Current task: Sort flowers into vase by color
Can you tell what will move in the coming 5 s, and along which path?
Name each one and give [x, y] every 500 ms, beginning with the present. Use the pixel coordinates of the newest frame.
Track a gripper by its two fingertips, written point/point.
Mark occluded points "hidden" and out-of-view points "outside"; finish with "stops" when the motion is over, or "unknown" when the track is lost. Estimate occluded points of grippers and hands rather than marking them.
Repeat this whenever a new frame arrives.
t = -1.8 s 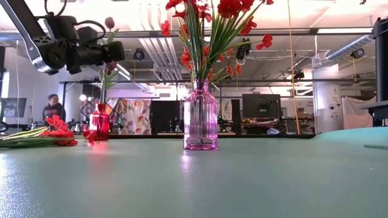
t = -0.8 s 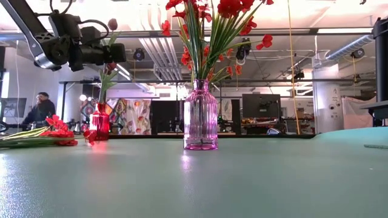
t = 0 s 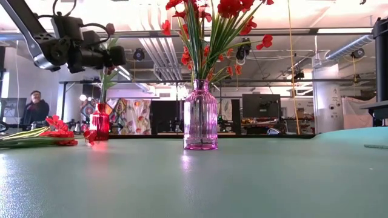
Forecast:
dusky pink tulip: [107, 62] [107, 81] stops
robot's left gripper: [112, 60]/[113, 60] [109, 73]/[117, 73] [107, 83]/[118, 83] [102, 76]/[112, 75] [115, 77]/[122, 72] [122, 77]/[125, 68] [66, 95]/[73, 89] [28, 113]/[40, 109] [12, 129]/[25, 136] [9, 139]/[19, 149] [16, 143]/[18, 144]
robot's right gripper: outside outside outside outside outside [236, 2]/[241, 12] outside/[259, 0] outside outside outside outside

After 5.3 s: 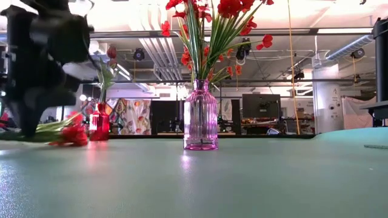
red flower bunch: [47, 132] [86, 89] [102, 56] [110, 28] [115, 10] hidden hidden hidden hidden hidden hidden
robot's left gripper: [26, 137]/[26, 137] [71, 92]/[71, 92] [90, 57]/[90, 57] [105, 32]/[106, 32] outside outside outside outside outside outside outside

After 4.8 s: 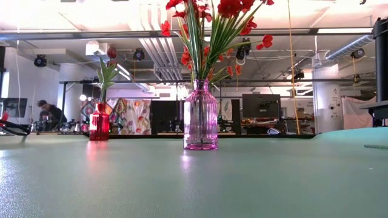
red flower bunch: hidden hidden hidden [272, 7] [278, 10] [299, 13] [300, 13] [297, 12] [297, 12] [273, 11] [245, 9]
robot's left gripper: outside outside outside [144, 1]/outside [142, 38]/[142, 33] [151, 61]/[150, 57] [168, 72]/[170, 64] [176, 77]/[180, 71] stops

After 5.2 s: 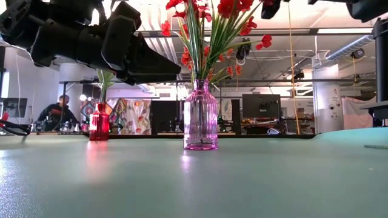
red flower bunch: [233, 8] [216, 11] [212, 18] [212, 21] [211, 22] [208, 18] [205, 27] [204, 33] stops
red flower bunch: [210, 36] [207, 37] [204, 38] [204, 38] [205, 39] [202, 37] [197, 38] stops
robot's left gripper: [177, 76]/[180, 70] [179, 73]/[182, 67] [182, 79]/[186, 74] [182, 79]/[186, 74] [181, 79]/[185, 75] [181, 80]/[185, 76] [181, 81]/[185, 76] [181, 81]/[185, 76] [181, 80]/[185, 76] [181, 78]/[185, 72] [175, 77]/[179, 72]
robot's right gripper: outside outside [205, 19]/[205, 19] [204, 26]/[205, 26] [205, 28]/[210, 33] [205, 21]/[206, 22] [201, 36]/[201, 36] [200, 43]/[201, 44] [198, 38]/[205, 42] [200, 33]/[209, 41] [211, 26]/[219, 37]

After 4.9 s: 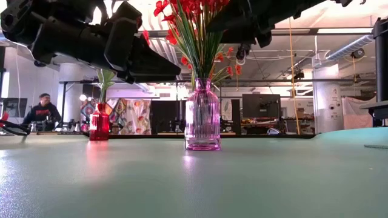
red flower bunch: [378, 147] [378, 147] [378, 147] [378, 147] [378, 147] [378, 147] [378, 147] [374, 146] [367, 122] [342, 83] [303, 46]
robot's left gripper: [176, 76]/[180, 71] [164, 70]/[166, 64] [138, 64]/[137, 53] [122, 81]/[121, 71] [109, 81]/[98, 63] [102, 76]/[88, 56] [106, 75]/[95, 56] [110, 68]/[100, 47] [115, 21]/outside outside outside
robot's right gripper: [209, 28]/[217, 38] [229, 17]/[234, 32] [266, 31]/[271, 49] [366, 90]/[385, 95] outside outside outside outside [348, 116]/[348, 116] [298, 59]/[298, 59] [273, 7]/[273, 7]

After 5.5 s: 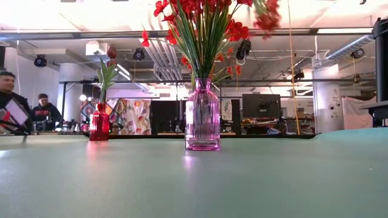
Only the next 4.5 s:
red flower bunch: [264, 8] [238, 2] hidden hidden hidden hidden hidden hidden hidden hidden

